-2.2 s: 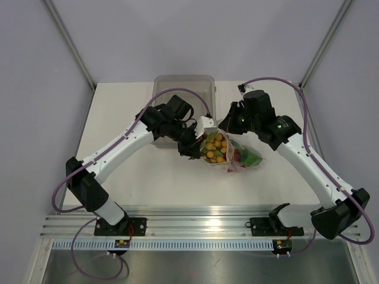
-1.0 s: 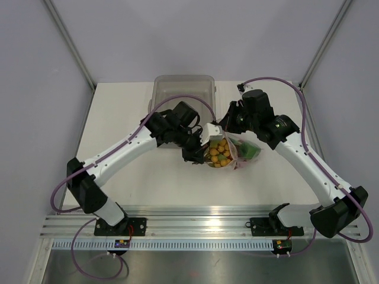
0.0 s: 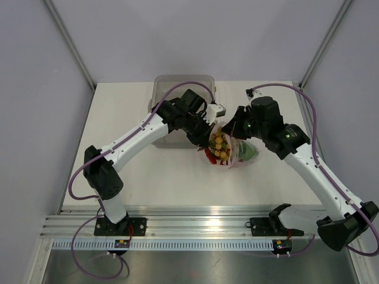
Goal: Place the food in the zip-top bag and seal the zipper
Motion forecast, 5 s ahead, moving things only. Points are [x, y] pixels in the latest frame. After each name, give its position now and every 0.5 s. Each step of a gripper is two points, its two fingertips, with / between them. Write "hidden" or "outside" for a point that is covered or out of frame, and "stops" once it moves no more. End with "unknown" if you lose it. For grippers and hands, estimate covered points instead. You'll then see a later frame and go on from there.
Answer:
yellow fruit bunch with leaves: [220, 146] [218, 145] [214, 145] [213, 145] [213, 144] [214, 144] [217, 142] [225, 143] [230, 149] stops
red toy lobster: [216, 156] [217, 154] [226, 154] [226, 154] [225, 153] [225, 152] [224, 150] [221, 151] [222, 157] [221, 156] [218, 154]
green toy vegetable: [246, 151] [244, 151] [243, 153] [243, 153] [243, 153] [244, 153] [241, 155] [240, 162] [244, 168] [237, 168] [231, 171]
robot's left gripper: [208, 146]/[208, 147] [205, 141]/[212, 146] [196, 140]/[206, 147] [182, 149]/[194, 149] [194, 146]/[198, 145] [194, 147]/[200, 145] [198, 147]/[198, 147] [211, 138]/[212, 138] [217, 134]/[217, 134] [226, 139]/[226, 139] [227, 139]/[227, 139]
robot's right gripper: [223, 129]/[223, 129] [217, 126]/[217, 126] [220, 124]/[220, 124] [220, 124]/[220, 124] [221, 124]/[221, 124] [223, 124]/[223, 124] [225, 123]/[225, 123] [240, 128]/[240, 128] [247, 122]/[247, 122] [241, 122]/[241, 122] [232, 133]/[236, 133]

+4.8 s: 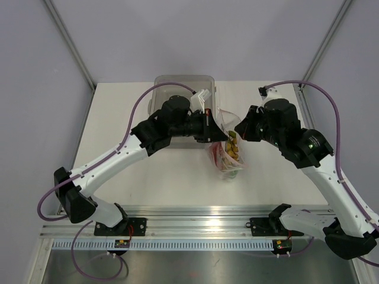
clear zip-top bag: [227, 147] [225, 150] [226, 149] [225, 149] [223, 147] [218, 155] [215, 163] [214, 164] [213, 164] stops
yellow fruit bunch with leaves: [232, 149] [228, 156] [229, 156] [227, 154] [224, 153] [222, 161] [220, 167] [220, 167] [220, 167] [218, 164] [218, 163]
red toy lobster: [219, 154] [217, 155] [219, 151] [218, 150] [216, 150] [211, 159] [208, 166] stops
green toy vegetable: [232, 169] [228, 173] [228, 173] [229, 172] [229, 171] [232, 178] [231, 185] [230, 184] [230, 180] [227, 173] [227, 172]
robot's left gripper: [227, 138]/[227, 138] [227, 137]/[227, 137] [226, 130]/[226, 130] [226, 129]/[226, 129] [186, 103]/[198, 101] [192, 123]/[198, 138] [195, 131]/[194, 146] [196, 142]/[194, 153] [193, 145]/[191, 153] [192, 146]/[191, 147] [191, 145]/[191, 147]
robot's right gripper: [236, 128]/[236, 128] [222, 140]/[235, 139] [220, 147]/[233, 143] [229, 140]/[229, 140] [227, 138]/[227, 138] [223, 145]/[223, 145] [224, 152]/[224, 152] [222, 151]/[222, 151] [224, 150]/[224, 150] stops

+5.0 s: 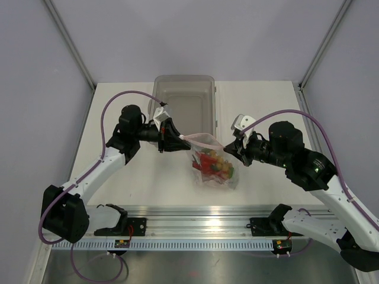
clear zip-top bag: [213, 162] [211, 160] [209, 158] [206, 156] [205, 157] [205, 156] [206, 155] [204, 155] [201, 155] [199, 153] [193, 150]
yellow fruit bunch with leaves: [219, 163] [217, 162] [211, 157] [206, 153] [205, 157] [205, 156] [205, 155] [204, 155] [203, 155] [203, 153] [196, 151]
red toy lobster: [207, 165] [206, 163] [200, 162] [196, 161] [195, 164] [195, 163] [197, 163] [194, 162] [191, 161] [190, 158] [186, 153]
green toy vegetable: [227, 172] [225, 172] [218, 171] [212, 170] [210, 171] [210, 173] [212, 172] [212, 172] [213, 172] [212, 170] [206, 168]
robot's left gripper: [191, 145]/[191, 147] [189, 142]/[189, 142] [192, 137]/[192, 137] [191, 136]/[191, 136] [188, 141]/[188, 141] [188, 141]/[188, 141] [188, 140]/[188, 140] [186, 139]/[186, 139] [184, 138]/[184, 138] [178, 132]/[178, 132] [170, 125]/[170, 125]
robot's right gripper: [225, 147]/[225, 147] [224, 146]/[224, 146] [215, 133]/[219, 124] [184, 131]/[190, 119] [181, 131]/[188, 120] [179, 131]/[183, 125] [178, 131]/[181, 128] [177, 130]/[178, 129] [177, 131]/[178, 129] [182, 131]/[183, 130] [192, 135]/[193, 134]

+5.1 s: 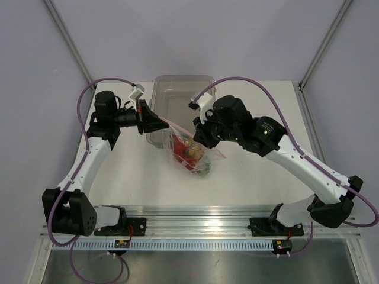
clear zip-top bag: [191, 149] [189, 149] [188, 148] [187, 148] [187, 147] [190, 147] [211, 142] [249, 125] [257, 113] [239, 156] [238, 159]
yellow fruit bunch with leaves: [194, 150] [193, 152] [192, 153] [191, 152] [191, 151] [195, 150] [221, 146] [258, 129] [264, 117] [245, 150] [243, 152]
red toy lobster: [184, 152] [184, 152] [182, 152] [182, 151] [182, 151] [187, 150] [209, 144] [246, 125] [252, 116] [228, 159] [226, 162]
green toy vegetable: [204, 168] [204, 170] [201, 170] [201, 169] [201, 168] [205, 167] [229, 159] [267, 152] hidden [265, 153] [265, 153]
robot's left gripper: [168, 124]/[168, 124] [167, 124]/[167, 124] [165, 124]/[165, 124] [165, 124]/[165, 124] [167, 124]/[167, 124] [168, 124]/[168, 124] [174, 116]/[178, 129] [160, 103]/[172, 114] [158, 106]/[171, 114] [152, 106]/[167, 111] [144, 112]/[161, 116]
robot's right gripper: [195, 138]/[196, 137] [212, 145]/[213, 143] [222, 150]/[224, 149] [220, 155]/[230, 146] [208, 154]/[224, 139] [202, 141]/[202, 141] [227, 128]/[227, 128] [270, 102]/[270, 102] [264, 106]/[266, 104] [247, 125]/[271, 117] [255, 134]/[279, 134]

